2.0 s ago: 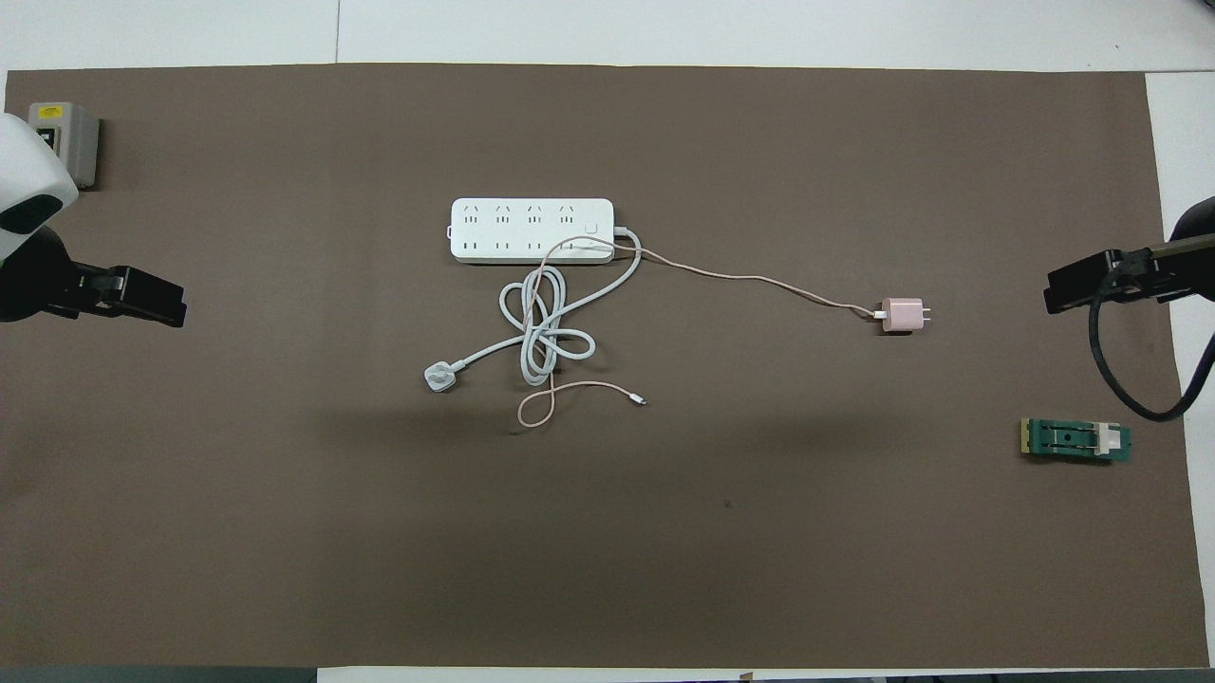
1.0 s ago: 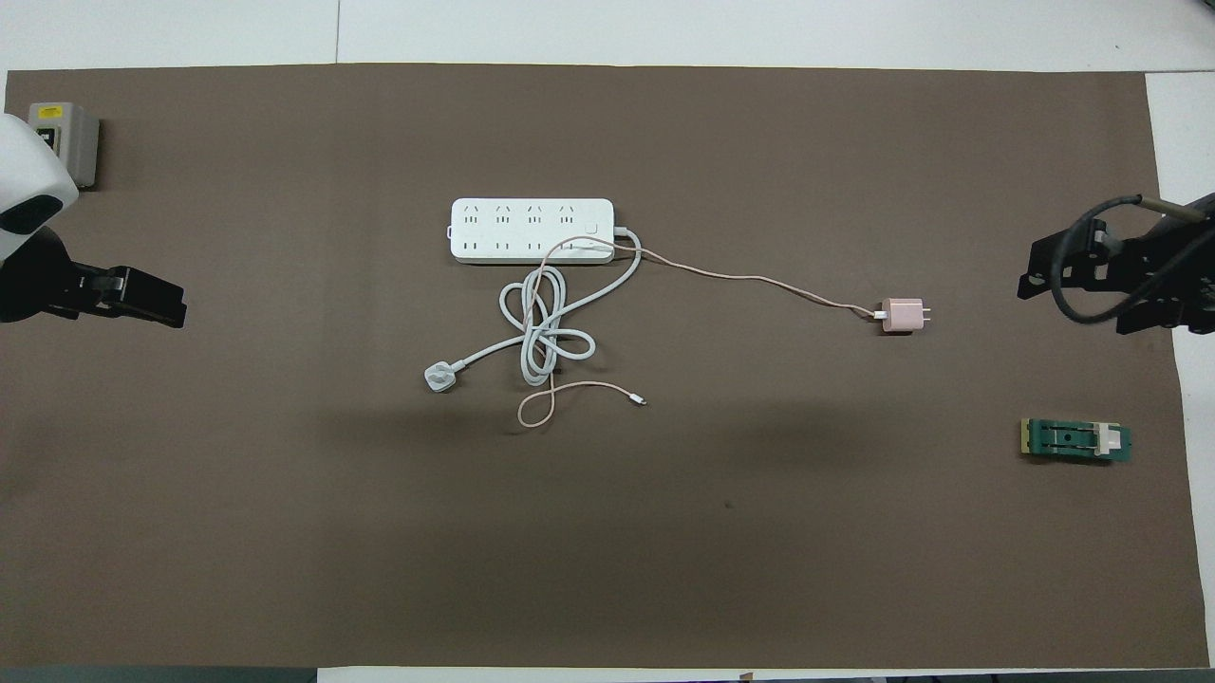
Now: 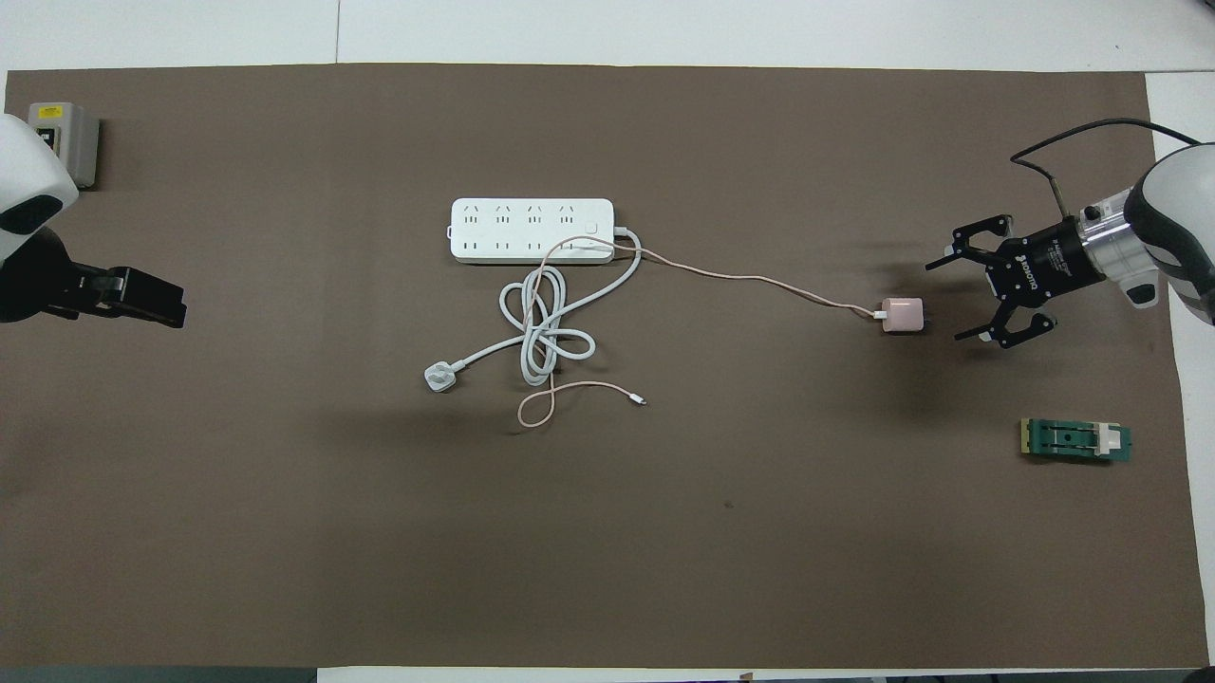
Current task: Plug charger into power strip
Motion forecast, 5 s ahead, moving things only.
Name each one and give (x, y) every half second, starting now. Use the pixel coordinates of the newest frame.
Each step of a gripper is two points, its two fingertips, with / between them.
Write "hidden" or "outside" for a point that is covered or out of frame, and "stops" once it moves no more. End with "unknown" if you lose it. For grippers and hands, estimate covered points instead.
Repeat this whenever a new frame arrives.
pink charger: (904, 315) (904, 315) (904, 315) (886, 302) (853, 277) (760, 234) (615, 221) (539, 225) (520, 231) stops
robot's left gripper: (174, 315)/(74, 308) (182, 315)/(82, 307) (266, 273)/(195, 283) (311, 239)/(282, 251) (384, 230)/(383, 262) (462, 228)/(462, 264) (456, 206)/(470, 248) (487, 212)/(498, 240) (501, 222)/(510, 243) (509, 231)/(517, 248) (518, 236)/(524, 248)
robot's right gripper: (943, 332)/(918, 268) (923, 344)/(901, 283) (914, 342)/(895, 286) (898, 327)/(888, 295) (855, 292)/(845, 259) (738, 242)/(732, 204) (593, 240)/(591, 200) (531, 253)/(531, 212) (526, 256)/(526, 215) stops

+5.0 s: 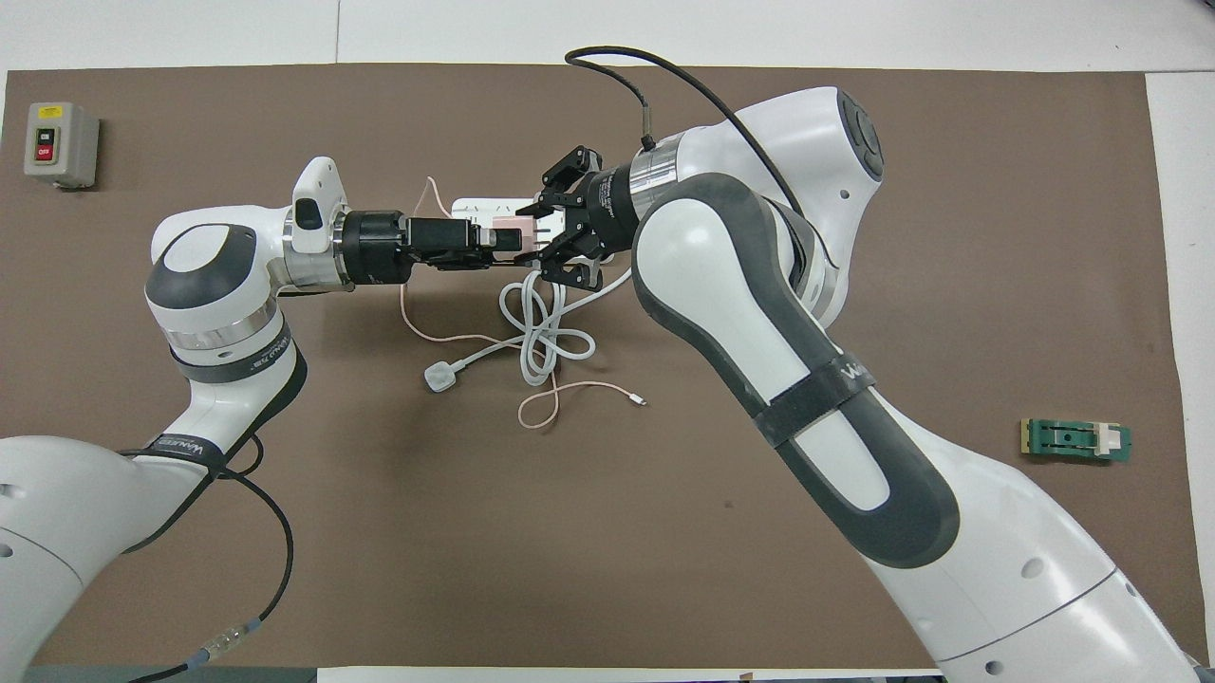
pink charger: (514, 233) (514, 234) (512, 235) (463, 229) (428, 222) (427, 192) (432, 180) (437, 193) hidden hidden hidden
robot's left gripper: (517, 236)/(523, 248) (524, 240)/(526, 245) (523, 240)/(525, 245) (486, 240)/(486, 243) (428, 230)/(419, 227) (419, 195)/(408, 179) (420, 200)/(416, 178) (438, 204)/(437, 182) (445, 214)/(446, 193) (443, 233)/(444, 212) (450, 237)/(451, 216)
robot's right gripper: (522, 258)/(523, 218) (523, 258)/(523, 218) (533, 268)/(534, 189) (657, 216)/(657, 133) (832, 231)/(785, 157) (991, 195)/(905, 196) (1108, 243)/(1009, 262) (1142, 301)/(1044, 313) (1155, 291)/(1052, 304) (1154, 295)/(1050, 300) (1147, 295)/(1043, 301)

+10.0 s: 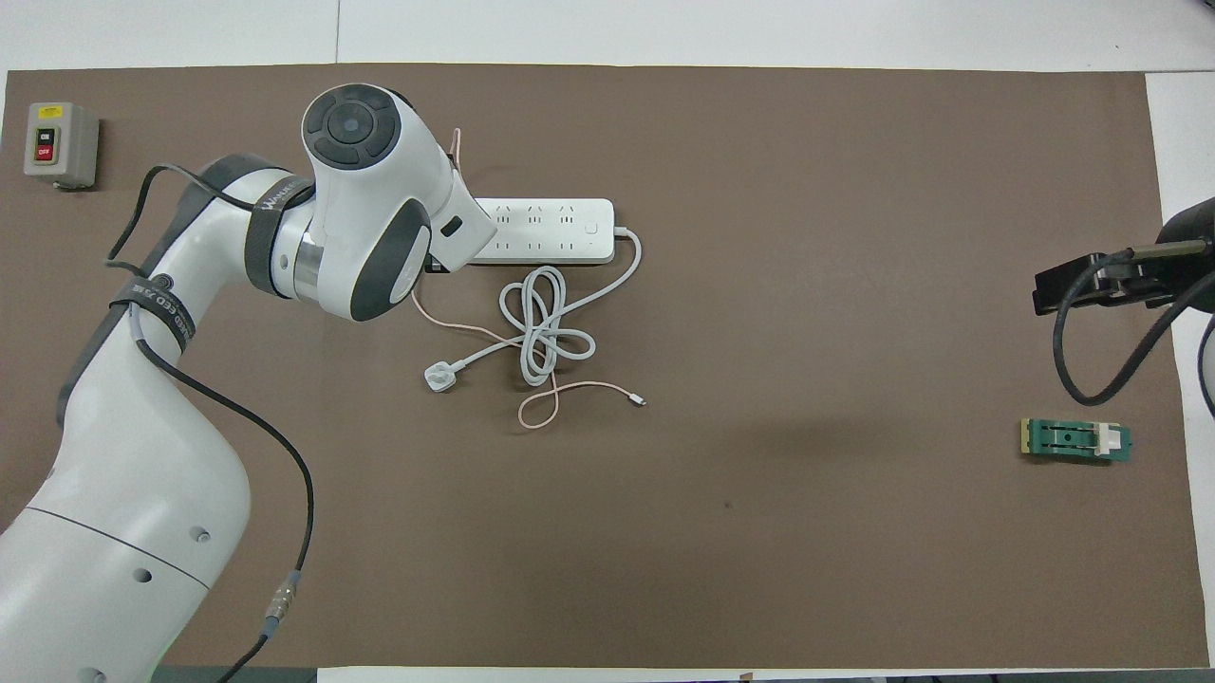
robot's left gripper: (456, 240)/(456, 219) (458, 239)/(459, 218) (458, 241)/(459, 220) (458, 247)/(459, 226) (460, 252)/(460, 231) (460, 252)/(461, 232) (460, 252)/(462, 231) (460, 251)/(463, 231) (460, 251)/(463, 231) (460, 251)/(463, 231) (472, 257)/(478, 191)

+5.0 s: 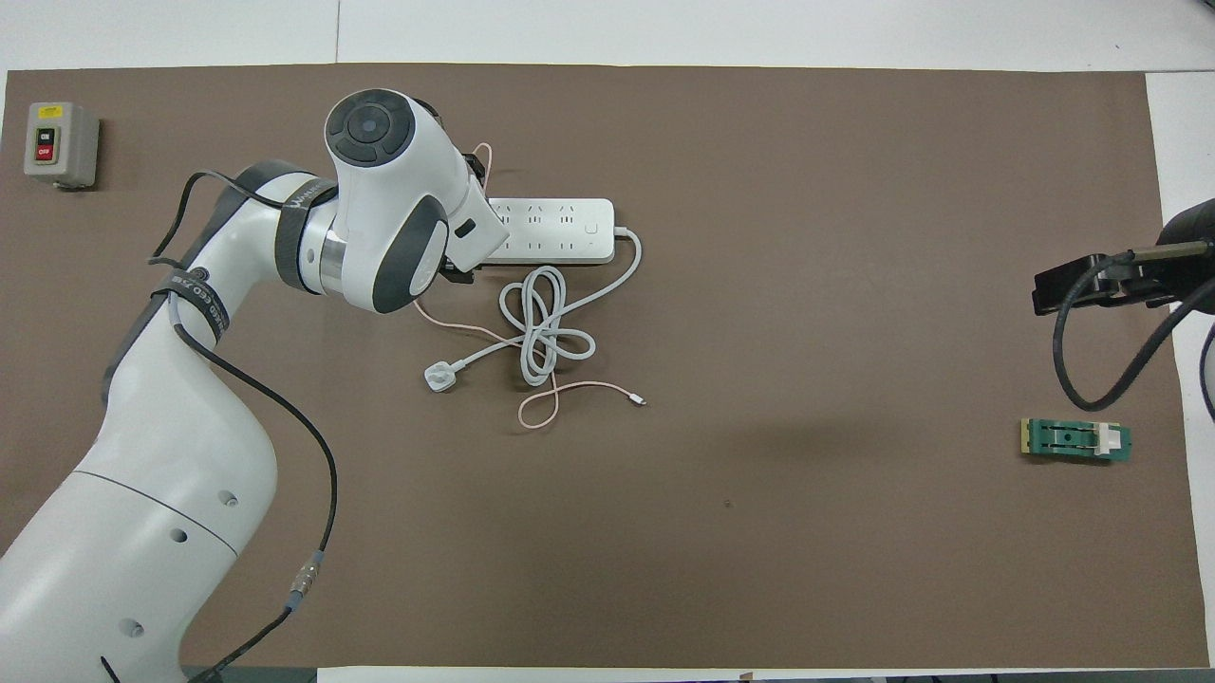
robot's left gripper: (473, 259)/(479, 195) (419, 206)/(417, 128) (270, 224)/(231, 140) (140, 290)/(54, 238) (63, 291)/outside (76, 314)/outside (136, 311)/(29, 320) (121, 299)/(11, 308) (121, 301)/(10, 307) (131, 305)/(22, 310) (174, 312)/(69, 313)

